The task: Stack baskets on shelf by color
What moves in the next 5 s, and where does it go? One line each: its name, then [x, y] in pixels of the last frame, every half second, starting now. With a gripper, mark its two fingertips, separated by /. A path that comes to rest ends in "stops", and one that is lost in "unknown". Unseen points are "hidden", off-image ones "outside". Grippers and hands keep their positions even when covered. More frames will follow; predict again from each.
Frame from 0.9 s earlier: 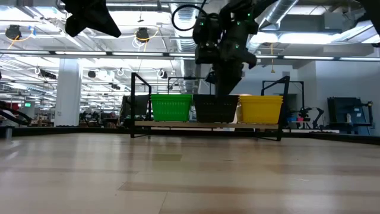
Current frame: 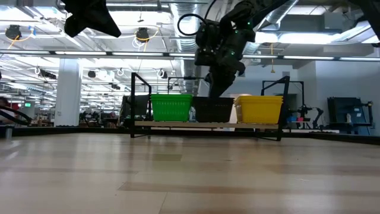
robot's left gripper: [122, 31]/[122, 31] [122, 31]/[122, 31] [122, 31]/[122, 31] [122, 31]/[122, 31] [122, 31]/[122, 31] [120, 25]/[120, 25] [89, 5]/[89, 5] [83, 22]/[83, 22] [83, 39]/[83, 39] [86, 43]/[86, 43] [94, 47]/[94, 47]
robot's right gripper: [208, 103]/[208, 103] [222, 83]/[222, 83] [233, 88]/[233, 88] [242, 107]/[242, 107] [235, 104]/[235, 104] [244, 14]/[244, 14] outside outside [307, 25]/[307, 25] [301, 36]/[299, 40] [296, 32]/[294, 35]

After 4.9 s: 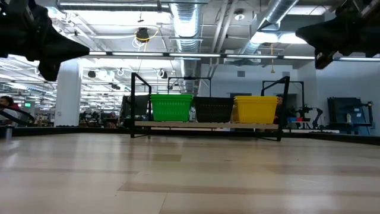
robot's left gripper: [91, 46]/[91, 46] [104, 45]/[104, 45] [105, 52]/[105, 52] stops
robot's right gripper: [296, 33]/[294, 36] [288, 45]/[286, 47] [286, 52]/[284, 54] [288, 68]/[286, 72] [291, 82]/[290, 85] [293, 88]/[292, 91] stops

